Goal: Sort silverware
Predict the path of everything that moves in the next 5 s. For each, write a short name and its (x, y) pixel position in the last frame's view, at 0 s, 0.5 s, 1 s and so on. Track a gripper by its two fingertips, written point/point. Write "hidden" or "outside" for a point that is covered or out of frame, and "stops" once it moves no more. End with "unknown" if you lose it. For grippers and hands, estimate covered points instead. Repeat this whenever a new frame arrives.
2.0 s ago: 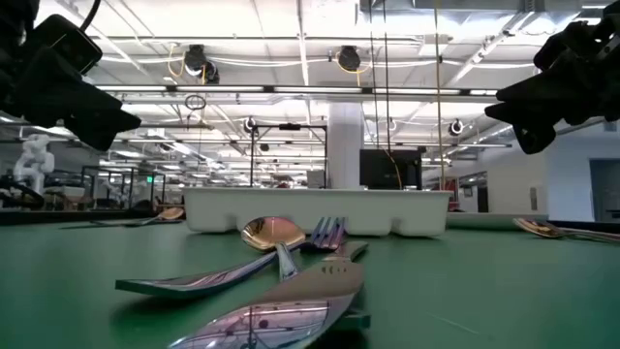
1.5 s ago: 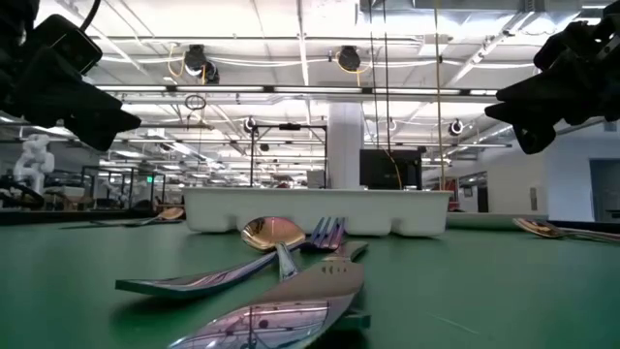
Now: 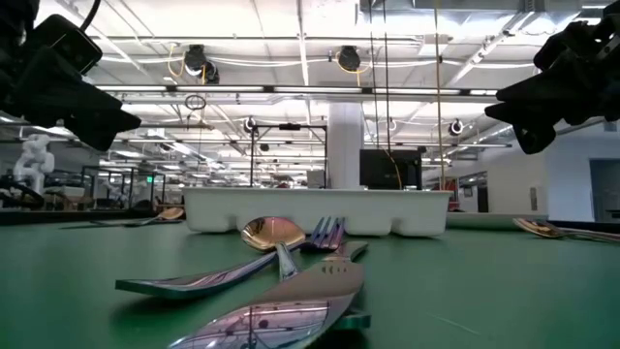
robot's left gripper: (137, 124)/(118, 109) (137, 124)/(118, 109) (149, 75)/(131, 50) (153, 65)/(138, 37) (167, 49)/(156, 22) (172, 31)/outside (20, 71)/(7, 34) outside outside outside outside
robot's right gripper: (495, 99)/(486, 112) (495, 99)/(486, 112) (494, 95)/(485, 108) (486, 58)/(479, 75) (477, 44)/(470, 61) outside outside outside outside stops

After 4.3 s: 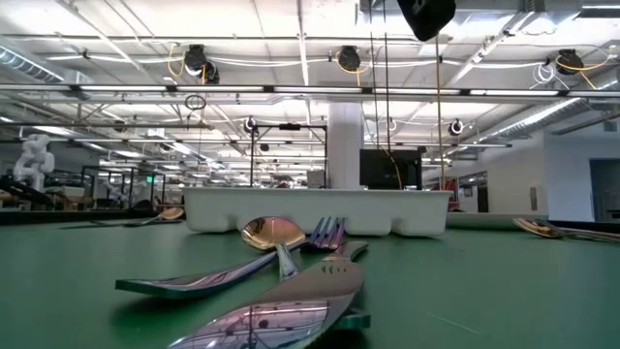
iridescent table knife: hidden hidden hidden hidden hidden hidden hidden (80, 116) (172, 122) (228, 146) hidden
robot's left gripper: outside outside outside outside outside outside outside (77, 120)/(89, 114) (200, 126)/(207, 121) (229, 169)/(235, 166) (231, 200)/(238, 198)
robot's right gripper: outside outside outside outside outside outside outside outside outside (380, 15)/(371, 31) (379, 30)/(372, 44)

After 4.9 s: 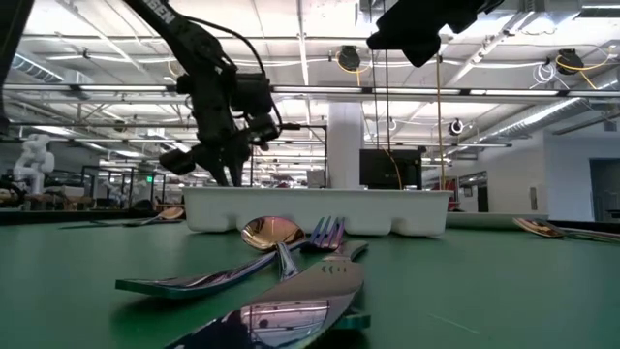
robot's left gripper: (230, 198)/(236, 195) (229, 211)/(236, 209) (229, 210)/(237, 207) (232, 203)/(248, 197) (206, 134)/(218, 128) (134, 146)/(143, 147) (138, 187)/(144, 190) (137, 202)/(142, 205) (131, 210)/(137, 213) (137, 212)/(141, 216) (132, 217)/(135, 221)
robot's right gripper: (379, 30)/(372, 44) (380, 30)/(373, 44) (384, 36)/(377, 51) (384, 36)/(377, 50) (387, 42)/(380, 56) (390, 45)/(383, 60) (393, 45)/(386, 60) (407, 55)/(398, 70) stops

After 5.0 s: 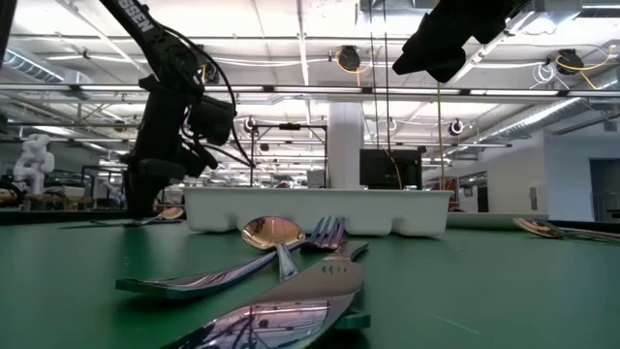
iridescent table knife: (120, 224) (115, 224) (115, 224) (115, 224) (115, 224) (111, 223) (110, 223) (108, 216) (101, 206) (85, 189) (118, 169)
iridescent gold spoon: (156, 217) (155, 217) (155, 217) (155, 217) (155, 217) (160, 218) (162, 218) (162, 218) (163, 218) (168, 216) (170, 216)
robot's left gripper: (132, 217)/(135, 221) (130, 223)/(131, 227) (130, 226)/(136, 228) (131, 227)/(137, 228) (131, 227)/(136, 228) (134, 227)/(136, 228) (135, 224)/(137, 225) (133, 223)/(135, 224) (115, 205)/(118, 205) (98, 193)/(101, 193) (125, 173)/(126, 172)
robot's right gripper: (405, 54)/(397, 69) (405, 55)/(397, 69) (405, 55)/(398, 70) (405, 55)/(398, 69) (405, 55)/(398, 69) (405, 55)/(398, 69) (405, 55)/(397, 69) (405, 54)/(397, 68) (395, 38)/(387, 53) (397, 40)/(388, 55) (399, 43)/(390, 57)

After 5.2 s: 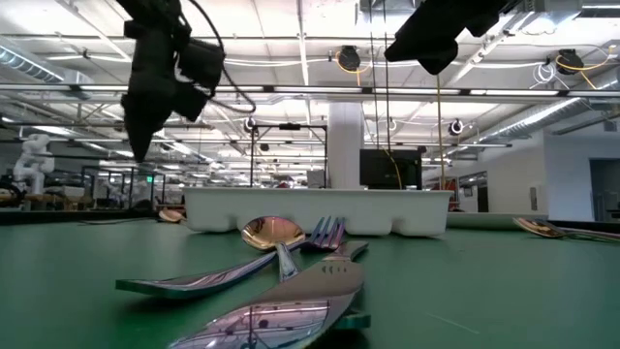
iridescent table knife: (136, 161) (181, 144) (205, 146) (216, 161) (223, 170) hidden hidden hidden hidden hidden hidden
robot's left gripper: (142, 161)/(143, 160) (196, 139)/(193, 138) (225, 128)/(220, 129) (231, 153)/(225, 154) (236, 180)/(230, 180) (236, 193)/(229, 194) (246, 191)/(233, 193) (276, 155)/(257, 162) (262, 104)/(253, 102) (217, 64)/(207, 52) (246, 22)/(233, 4)
robot's right gripper: (397, 42)/(389, 57) (385, 54)/(381, 66) (381, 68)/(378, 78) (383, 78)/(382, 87) (387, 108)/(385, 114) (384, 125)/(382, 129) (384, 124)/(382, 129) (381, 121)/(379, 126) (382, 79)/(380, 86) (459, 61)/(454, 75) (548, 77)/(545, 91)

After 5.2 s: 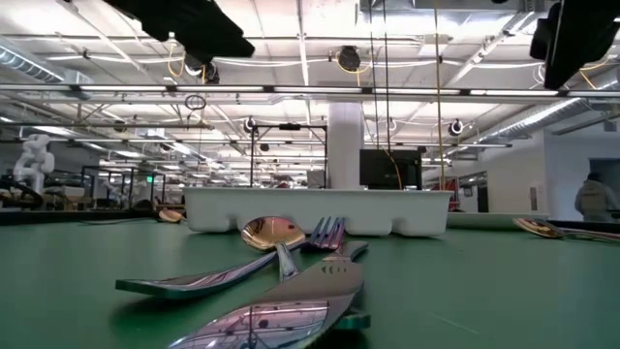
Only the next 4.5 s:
iridescent table knife: (583, 232) (583, 232) (583, 232) (583, 232) (583, 232) (583, 232) (577, 225) (542, 188) (484, 131) (463, 117)
iridescent gold spoon: (564, 231) (564, 231) (564, 231) (564, 231) (564, 231) (559, 231) (550, 232) stops
robot's left gripper: (256, 52)/(244, 38) (311, 59)/(308, 43) (432, 68)/(442, 49) (440, 96)/(448, 82) (437, 98)/(446, 86) (435, 101)/(443, 89) (435, 102)/(442, 90) (431, 114)/(436, 102) (427, 114)/(438, 94) (425, 105)/(438, 85)
robot's right gripper: (553, 71)/(547, 87) (559, 89)/(561, 101) outside (610, 192)/outside (605, 224)/outside (608, 243)/outside (612, 243)/(614, 243) (533, 182)/(533, 182) (465, 123)/(465, 123) (447, 107)/(448, 108)

